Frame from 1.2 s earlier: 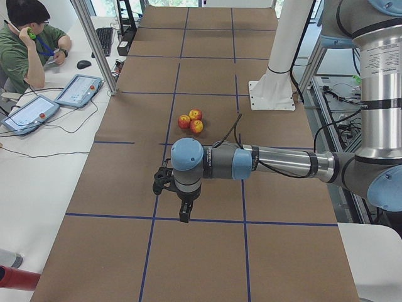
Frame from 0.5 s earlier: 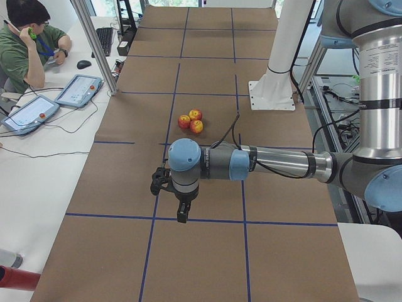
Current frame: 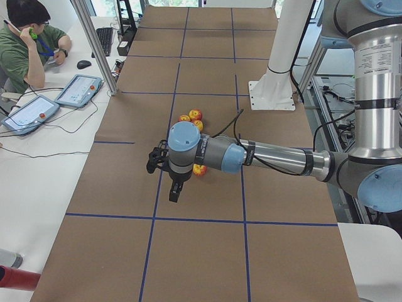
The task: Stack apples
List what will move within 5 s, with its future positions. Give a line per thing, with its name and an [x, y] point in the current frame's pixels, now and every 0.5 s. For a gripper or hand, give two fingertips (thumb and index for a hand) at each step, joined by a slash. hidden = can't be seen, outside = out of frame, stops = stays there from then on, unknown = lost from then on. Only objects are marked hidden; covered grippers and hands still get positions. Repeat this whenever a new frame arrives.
red-yellow apple: [200, 169] [200, 169] [200, 169] [200, 169] [200, 169] [200, 167] [199, 160] [198, 152] [196, 141] [193, 128] [190, 114]
black robot gripper: [173, 201]/[175, 191] [181, 188]/[183, 178] [189, 175]/[190, 165] [193, 174]/[194, 164] [198, 176]/[198, 165] [201, 175]/[201, 165] [201, 167]/[200, 157] [200, 159]/[200, 150] [199, 148]/[198, 140] [197, 134]/[195, 127] [194, 120]/[191, 114]

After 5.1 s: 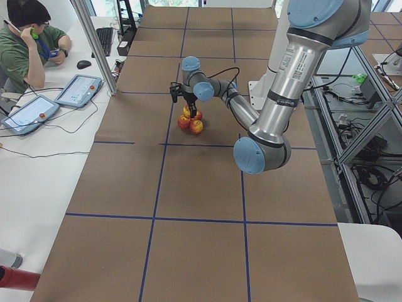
black robot gripper: [193, 117]/[190, 111] [194, 118]/[191, 112] [195, 119]/[192, 113] [193, 121]/[191, 114] [185, 124]/[183, 117] [176, 128]/[176, 120] [175, 150]/[176, 142] [178, 183]/[180, 173] [181, 216]/[184, 205] [182, 219]/[183, 208] [181, 220]/[183, 209]
human hand on the left: [33, 35]/[31, 28] [34, 35]/[32, 28] [34, 35]/[32, 28] [34, 35]/[33, 28] [34, 35]/[33, 28] [34, 35]/[33, 28] [32, 34]/[31, 28] [30, 34]/[28, 27] [28, 34]/[25, 27] [23, 34]/[21, 27] [20, 34]/[18, 27]

